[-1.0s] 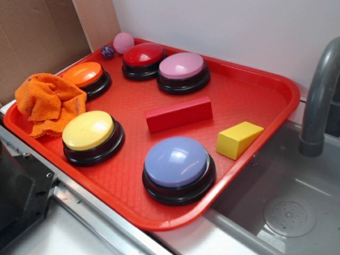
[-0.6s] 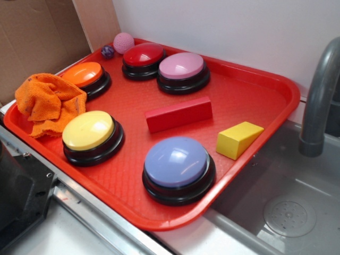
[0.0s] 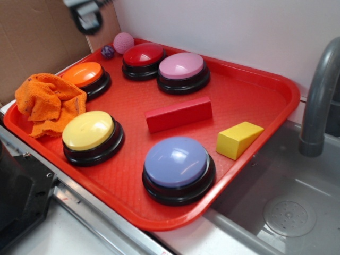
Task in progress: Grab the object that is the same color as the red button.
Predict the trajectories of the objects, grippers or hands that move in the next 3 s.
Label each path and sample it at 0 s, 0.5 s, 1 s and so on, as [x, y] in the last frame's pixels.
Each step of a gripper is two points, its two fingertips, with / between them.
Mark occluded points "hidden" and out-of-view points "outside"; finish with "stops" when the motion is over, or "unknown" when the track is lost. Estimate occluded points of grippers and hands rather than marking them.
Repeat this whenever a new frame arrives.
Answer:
red rectangular block: [179, 115] [179, 115] [179, 115] [179, 114] [175, 109] [160, 87] [135, 39]
robot's right gripper: [87, 11]/[99, 28] [147, 57]/[158, 78] [167, 90]/[180, 110] [171, 106]/[186, 126] [175, 112]/[184, 123] [162, 82]/[170, 91] [121, 32]/[132, 37]

